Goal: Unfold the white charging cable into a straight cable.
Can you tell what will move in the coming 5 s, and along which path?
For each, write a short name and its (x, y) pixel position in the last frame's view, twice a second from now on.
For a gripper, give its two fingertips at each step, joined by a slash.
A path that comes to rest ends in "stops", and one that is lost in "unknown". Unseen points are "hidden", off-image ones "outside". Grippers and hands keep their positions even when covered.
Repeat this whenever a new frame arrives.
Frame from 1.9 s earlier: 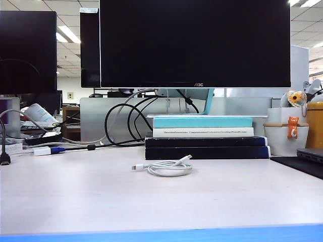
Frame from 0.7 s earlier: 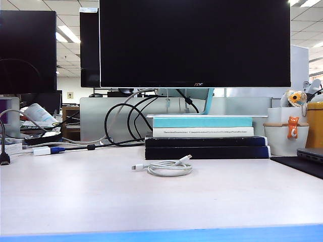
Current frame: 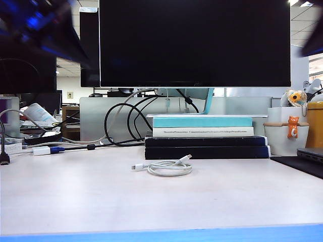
robot's left gripper: (90, 66)/(91, 66) (102, 99)/(103, 98) (117, 124)/(118, 123) (130, 138)/(162, 121) (144, 160)/(177, 146) (140, 156)/(169, 146) (137, 164)/(166, 155) (145, 170)/(172, 165) (150, 166)/(152, 166) (151, 149)/(154, 149) (143, 164)/(168, 163)
robot's right gripper: (302, 52)/(304, 53) (240, 85)/(241, 86) (210, 112)/(211, 113) (204, 114)/(205, 115) (204, 113)/(205, 114) (204, 113)/(205, 114) (203, 112)/(204, 113) (203, 112)/(204, 113) (203, 111)/(203, 111) stops

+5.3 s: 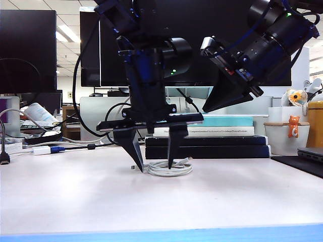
white charging cable: (166, 168) (173, 169) (158, 136) (161, 73) (173, 25) (182, 8) hidden hidden (202, 1) (203, 1) (205, 3)
robot's left gripper: (144, 172)/(170, 170) (155, 173)/(158, 173) (133, 140)/(136, 141) (140, 64)/(142, 65) (164, 39)/(166, 39) outside outside outside outside outside outside
robot's right gripper: (202, 110)/(203, 110) (202, 109)/(203, 110) (211, 89)/(212, 90) (230, 22)/(231, 23) outside outside outside outside outside outside outside

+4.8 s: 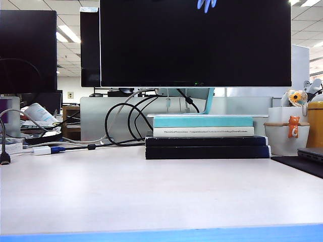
white charging cable: (207, 2) (203, 4) (201, 3) (200, 3) (197, 20) (214, 72) (190, 127) (149, 112) (124, 93) (109, 88) (95, 84)
robot's left gripper: outside outside outside outside (195, 3)/(196, 2) (180, 14)/(194, 13) (178, 17)/(195, 12) (151, 39)/(156, 42) (99, 57)/(110, 62) (58, 80)/(70, 86) (37, 98)/(49, 107)

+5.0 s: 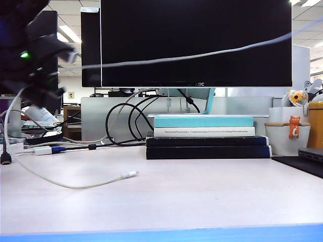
white charging cable: (93, 83) (120, 107) (138, 150) (146, 154) (145, 155) (146, 157) (154, 167) (160, 169) (162, 171) (151, 169) (142, 160)
robot's left gripper: (33, 99)/(46, 108) outside/(3, 113) (0, 110)/(14, 116) outside/(24, 132) outside/(19, 128) outside outside outside/(11, 130) outside/(22, 120) outside (27, 74)/(53, 55)
robot's right gripper: outside outside outside outside outside (309, 16)/outside (307, 24)/outside outside/(281, 30) (230, 11)/(252, 45) (232, 15)/(255, 47) (234, 18)/(257, 52)

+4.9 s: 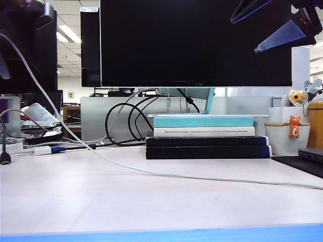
white charging cable: (141, 164) (143, 149) (138, 147) (148, 149) (166, 149) (168, 149) (168, 150) (169, 151) (173, 151) (157, 160) (147, 167)
robot's left gripper: (7, 79)/(35, 67) (51, 47)/(68, 14) (73, 38)/(89, 7) (123, 20)/outside outside outside outside outside (80, 43)/(100, 22) outside (56, 6)/outside
robot's right gripper: (233, 17)/(256, 50) (233, 14)/(254, 50) outside/(192, 18) outside/(150, 12) outside outside outside (153, 3)/(154, 4) (172, 26)/(173, 28) (127, 22)/(128, 25) (90, 54)/(115, 88)

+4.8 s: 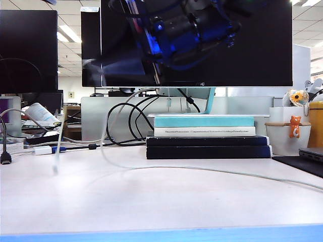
white charging cable: (149, 165) (145, 169) (144, 170) (144, 170) (144, 170) (144, 170) (144, 170) (144, 170) (146, 169) (148, 166) (148, 166)
robot's left gripper: (57, 4)/outside (40, 20)/(64, 11) (32, 51)/(50, 46) (24, 56)/(42, 51) (22, 68)/(42, 65) (22, 61)/(41, 56) (22, 60)/(41, 56) (21, 60)/(41, 56) (21, 40)/(40, 36) (20, 42)/(39, 37) (19, 43)/(38, 38)
robot's right gripper: (92, 58)/(98, 66) (142, 63)/(165, 85) (225, 87)/(250, 95) outside outside outside outside outside outside outside outside

